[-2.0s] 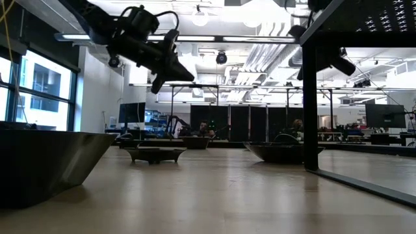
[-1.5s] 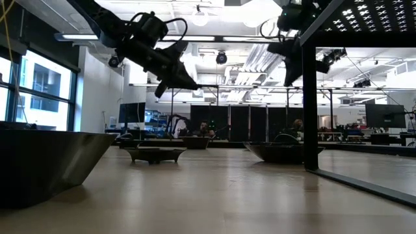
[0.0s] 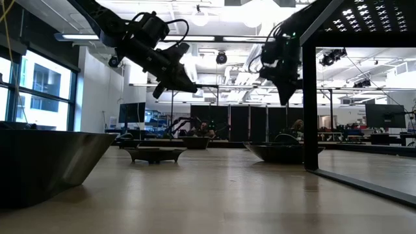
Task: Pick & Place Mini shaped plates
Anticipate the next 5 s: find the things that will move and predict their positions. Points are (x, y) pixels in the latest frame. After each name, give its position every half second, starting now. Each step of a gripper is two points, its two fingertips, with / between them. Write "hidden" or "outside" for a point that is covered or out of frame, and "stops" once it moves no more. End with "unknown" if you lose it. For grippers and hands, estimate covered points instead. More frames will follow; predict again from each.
robot's left gripper: (196, 91)/(196, 91) (199, 87)/(199, 87) (217, 102)/(218, 101) (223, 120)/(228, 115) (203, 127)/(209, 123) (184, 114)/(184, 114) (170, 100)/(171, 99) stops
robot's right gripper: (284, 103)/(284, 103) (271, 72)/(271, 72) (297, 56)/(297, 56) (292, 51)/(292, 51) (282, 58)/(282, 58) (270, 108)/(273, 110) (291, 104)/(293, 105) (285, 125)/(288, 127) (272, 133)/(283, 140) (268, 139)/(273, 144) (272, 136)/(272, 137)

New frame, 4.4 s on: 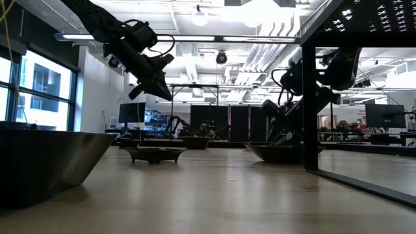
small black square plate: (266, 145) (262, 141) (279, 126) (289, 126) (282, 132) (274, 136) (270, 143) stops
robot's right gripper: (267, 138)/(274, 143) (271, 139)/(272, 139) (288, 119)/(288, 120) (305, 117)/(305, 117) (298, 123)/(298, 123) (291, 131)/(291, 131) (285, 134)/(286, 134) (289, 131)/(293, 134) (293, 132)/(293, 132) (293, 132)/(293, 132) (288, 134)/(288, 134)

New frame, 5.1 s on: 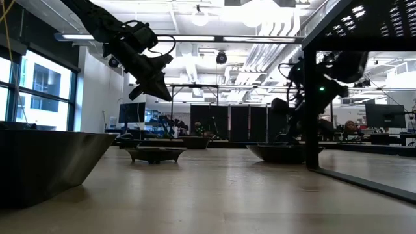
robot's right gripper: (286, 134)/(286, 134) (285, 133)/(285, 133) (288, 141)/(288, 141) (296, 142)/(296, 142) (302, 133)/(303, 133) (298, 138)/(314, 141) (295, 145)/(312, 146) (296, 144)/(311, 146) (298, 149)/(314, 149) stops

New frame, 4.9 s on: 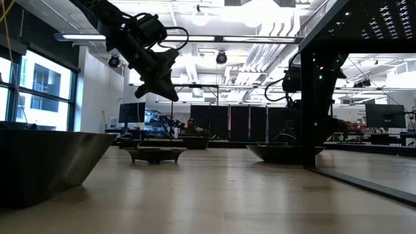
small black square plate: (270, 145) (270, 145) (270, 145) (270, 145) (273, 143) (272, 118) (260, 63) (251, 23) (250, 12) (247, 7) (244, 5)
robot's left gripper: (177, 100)/(177, 100) (186, 87)/(186, 87) (188, 82)/(189, 81) (188, 82)/(188, 82) (188, 82)/(188, 82) (189, 81)/(189, 81) (214, 49)/(214, 49) (226, 26)/(226, 24) (231, 17)/(232, 11) (233, 12)/(234, 7) (234, 9)/(235, 4)
robot's right gripper: (298, 147)/(312, 149) (296, 128)/(310, 133) (298, 140)/(317, 142) (291, 147)/(309, 148) (293, 148)/(306, 149) (285, 132)/(298, 137) (257, 54)/(259, 73) (251, 8)/(247, 31) (251, 1)/(247, 25) outside/(245, 20) outside/(240, 16)

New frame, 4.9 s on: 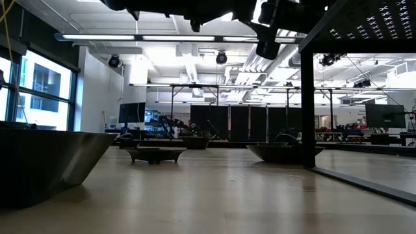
small black square plate: (244, 6) (243, 4) (242, 2) (242, 2) (242, 2) (242, 2) (241, 2) (239, 2) (230, 17) (218, 44) (216, 40)
robot's left gripper: (234, 9)/(235, 4) (234, 6)/(235, 4) (234, 7)/(235, 4) (234, 6)/(235, 4) (234, 7)/(235, 2) (234, 6)/(235, 4) (235, 7)/(236, 0) (235, 6)/(235, 5) (221, 8)/(221, 8) (207, 45)/(207, 45) (207, 40)/(207, 40)
robot's right gripper: outside/(240, 18) outside/(241, 13) outside/(240, 14) outside/(240, 15) outside/(240, 15) outside/(240, 15) outside/(238, 15) outside/(238, 15) outside/(242, 20) (252, 30)/(254, 34) (232, 21)/(237, 31)

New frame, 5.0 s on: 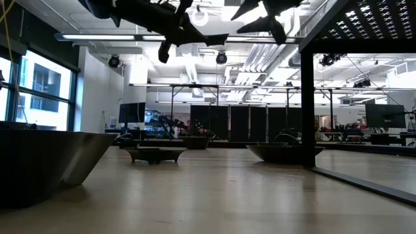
small black square plate: (216, 40) (220, 37) (224, 34) (254, 27) hidden hidden hidden hidden hidden hidden hidden
robot's left gripper: (207, 40)/(207, 40) (207, 38)/(207, 38) (202, 36)/(204, 32) (188, 38)/(188, 37) (193, 48)/(193, 48) (191, 50)/(191, 50) (190, 51)/(190, 51) (190, 51)/(190, 51) (190, 51)/(190, 51) (189, 55)/(189, 55) (187, 64)/(187, 64)
robot's right gripper: (232, 21)/(237, 31) (227, 36)/(231, 41) (234, 34)/(234, 35) (279, 17)/(279, 17) outside outside outside outside outside outside outside

